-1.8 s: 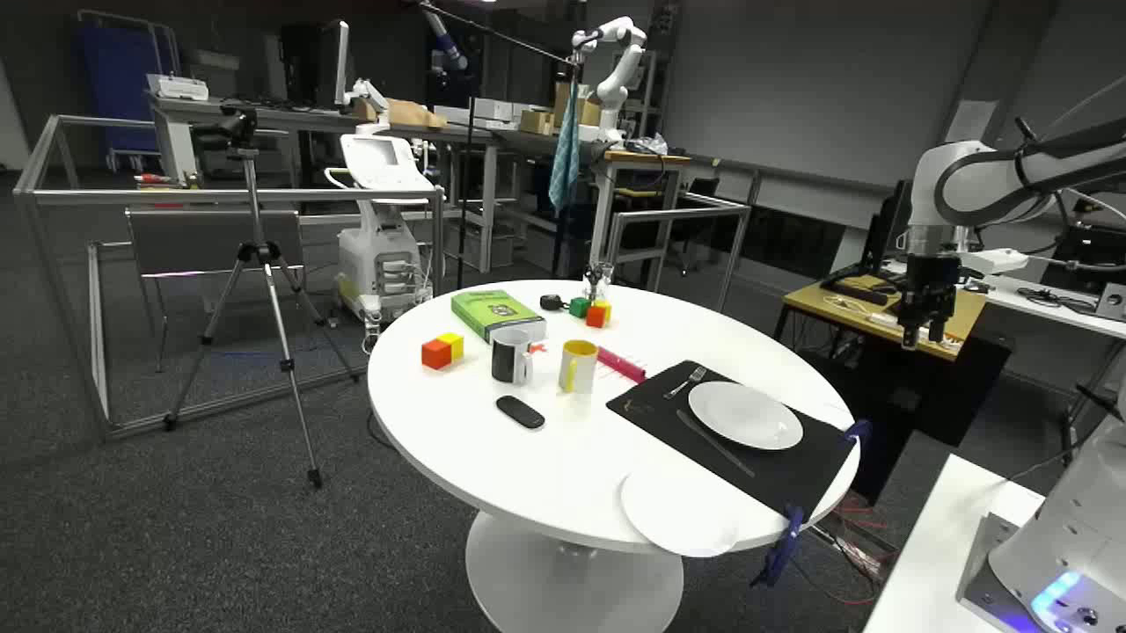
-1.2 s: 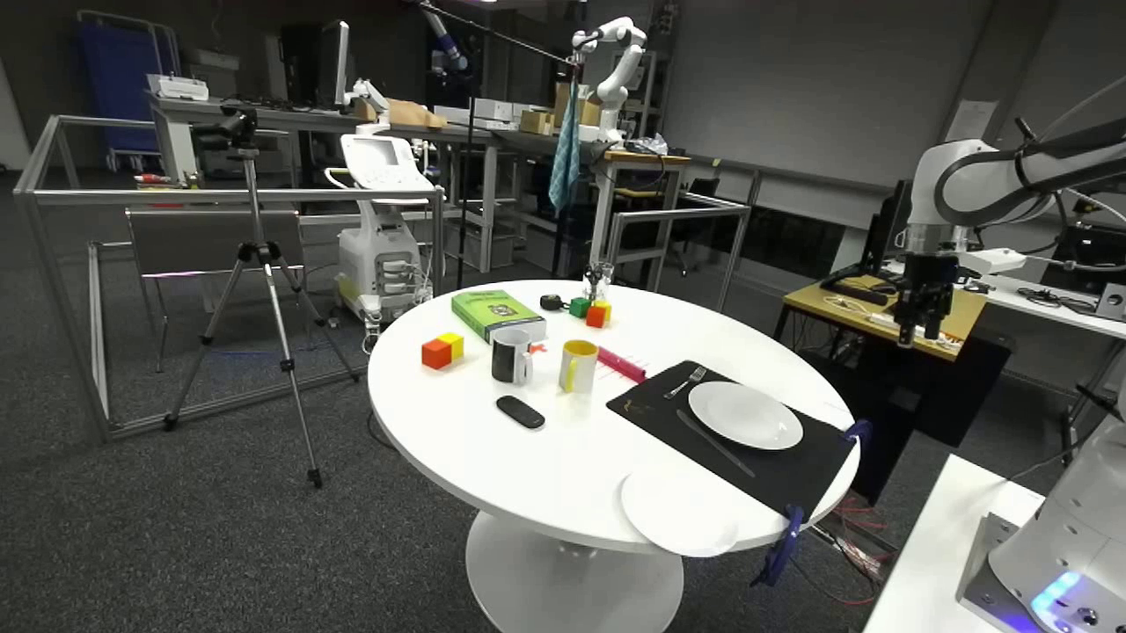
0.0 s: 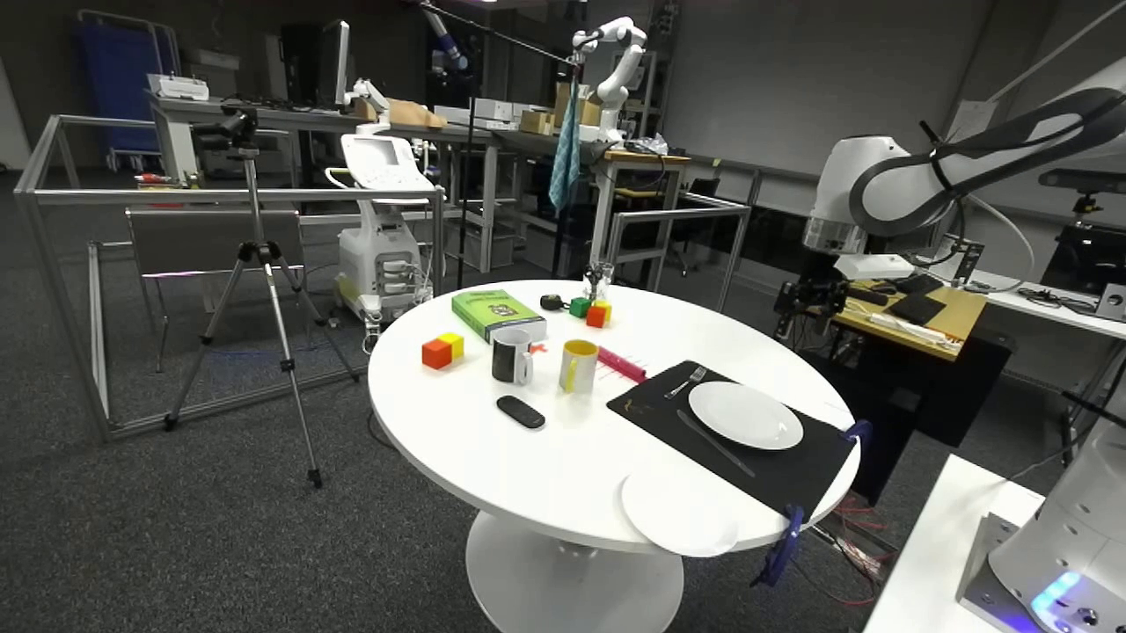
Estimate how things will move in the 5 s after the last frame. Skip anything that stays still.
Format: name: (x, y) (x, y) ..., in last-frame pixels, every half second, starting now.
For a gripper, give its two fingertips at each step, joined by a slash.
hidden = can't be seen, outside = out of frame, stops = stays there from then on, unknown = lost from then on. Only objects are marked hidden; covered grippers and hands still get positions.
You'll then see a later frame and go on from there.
gripper: (816, 333)/(783, 337) (810, 336)/(776, 338) (808, 352)/(769, 354) (799, 399)/(752, 400) (776, 411)/(732, 411) (772, 419)/(727, 418) (773, 422)/(729, 423) (770, 442)/(726, 445) (760, 446)/(717, 447) (756, 448)/(714, 448) (755, 457)/(712, 457)

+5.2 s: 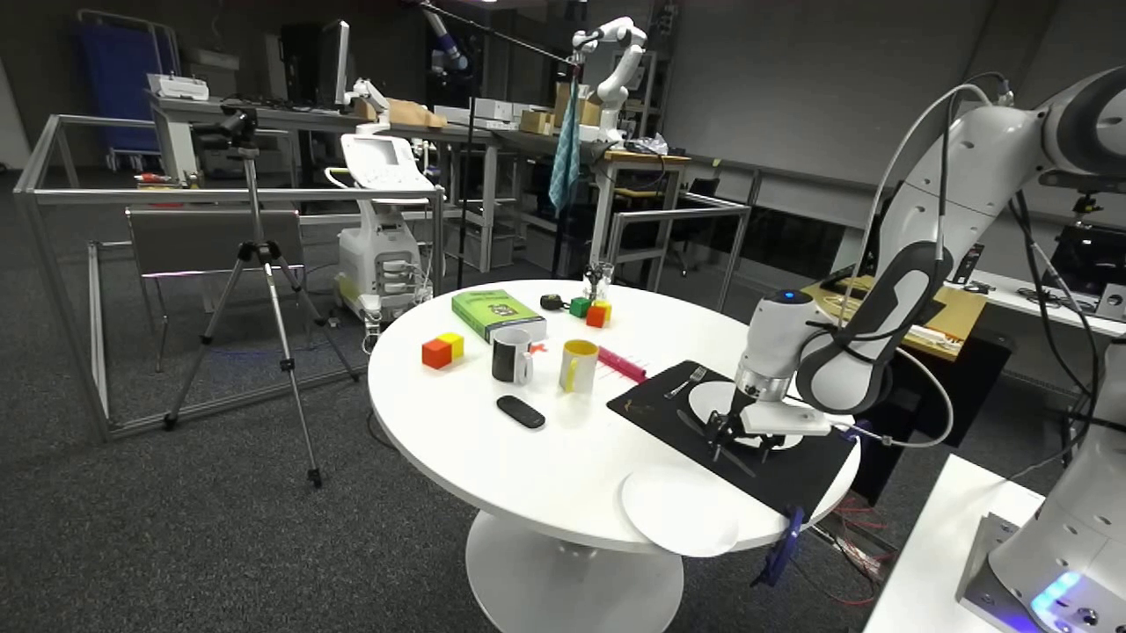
dark table knife: (714, 443) (714, 443) (714, 443) (721, 443) (720, 443) (712, 439) (698, 427) (712, 414) (749, 410) (779, 389) (776, 392)
gripper: (755, 459)/(713, 458) (758, 458)/(716, 457) (751, 460)/(720, 459) (735, 459)/(727, 459) (734, 460)/(727, 459) (725, 454)/(718, 454) (715, 441)/(708, 443) (732, 430)/(726, 433) (772, 425)/(766, 429) (805, 404)/(800, 408) (804, 408)/(798, 412)

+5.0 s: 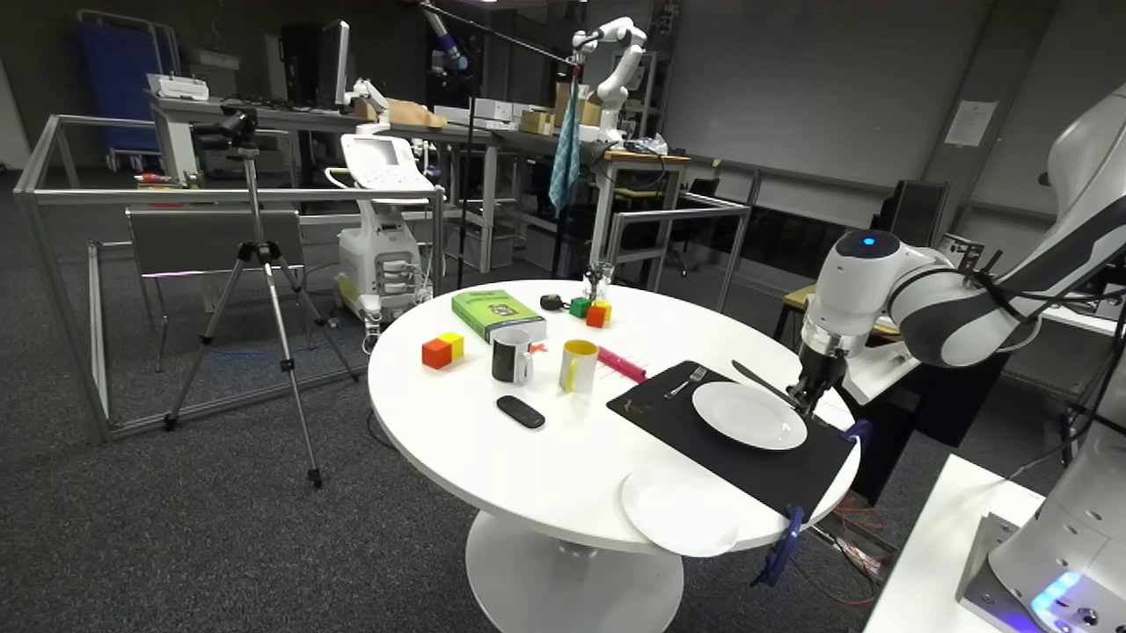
dark table knife: (776, 392) (776, 392) (778, 383) (790, 378) (803, 373) (815, 368) (815, 378) (810, 377) (796, 376) (779, 383) (777, 378)
gripper: (804, 408)/(798, 412) (804, 408)/(798, 412) (801, 398)/(795, 401) (807, 381)/(802, 384) (828, 370)/(824, 373) (841, 381)/(838, 384) (841, 389)/(838, 392) (838, 388)/(835, 391) (824, 386)/(821, 389) (805, 394)/(803, 397) (802, 387)/(800, 389)

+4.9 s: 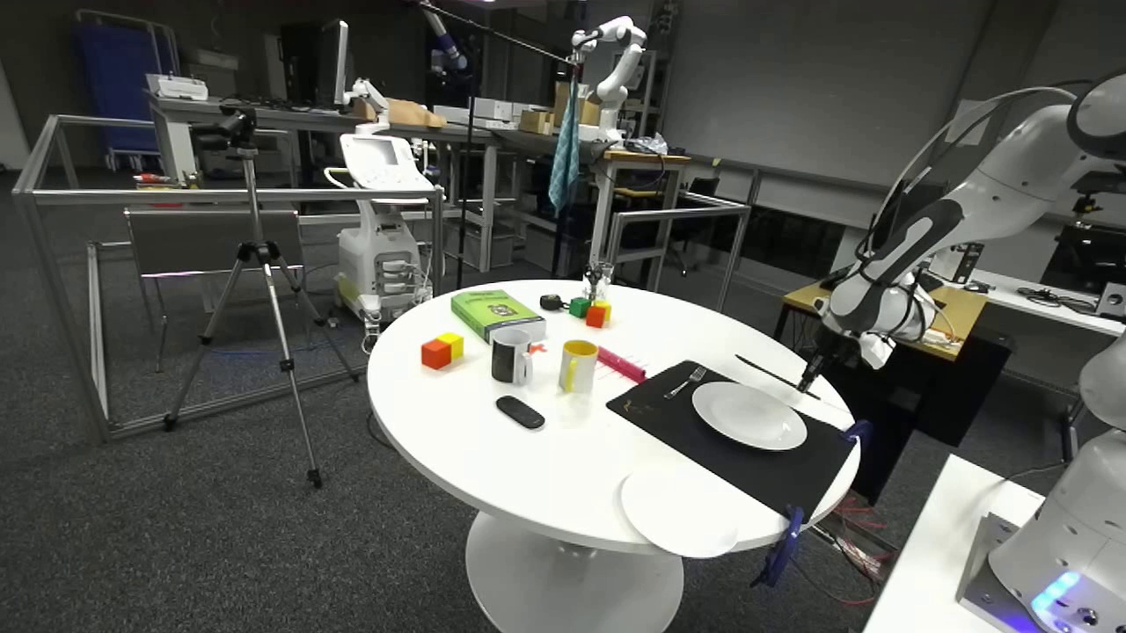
dark table knife: (778, 378) (774, 376) (770, 378) (766, 380) (761, 382) (758, 386) (756, 391) stops
gripper: (802, 388)/(800, 391) (799, 387)/(797, 389) (792, 391)/(790, 393) (788, 392)/(785, 394) (783, 394)/(781, 396) (781, 398)/(778, 400) (776, 401)/(774, 403) (779, 397)/(772, 403) (785, 390)/(771, 401) (786, 388)/(772, 400) (793, 366)/(775, 378)

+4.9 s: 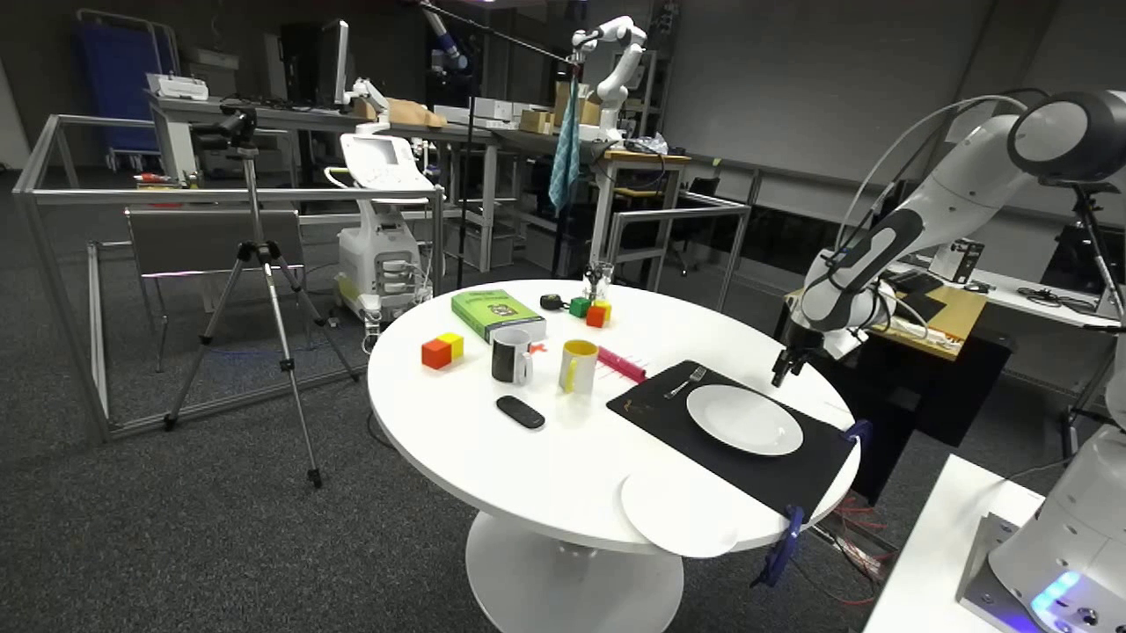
gripper: (793, 374)/(776, 385) (787, 352)/(767, 362) (765, 336)/(738, 340) (743, 330)/(711, 327) (727, 337)/(692, 329) (727, 347)/(691, 335) (725, 346)/(690, 335) (724, 356)/(691, 340) (715, 359)/(684, 342) (702, 367)/(672, 349) (700, 375)/(669, 358)

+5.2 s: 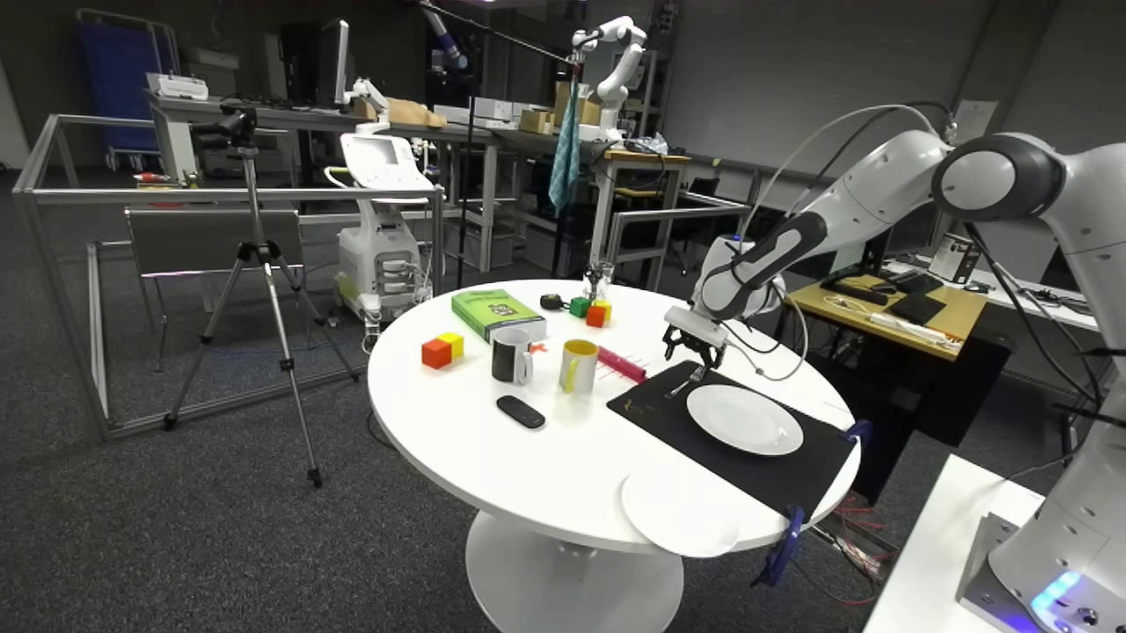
silver fork: (686, 382) (686, 382) (686, 382) (685, 381) (683, 381) (680, 380) (678, 377) (671, 368) (666, 361) (670, 363) (677, 369)
gripper: (700, 377)/(669, 360) (701, 382)/(669, 365) (701, 384)/(670, 368) (698, 388)/(668, 373) (691, 388)/(670, 378) (679, 382)/(676, 380) (678, 381)/(676, 380) (672, 366)/(670, 365) (664, 357)/(661, 356) (666, 358)/(663, 358) (676, 368)/(674, 368)

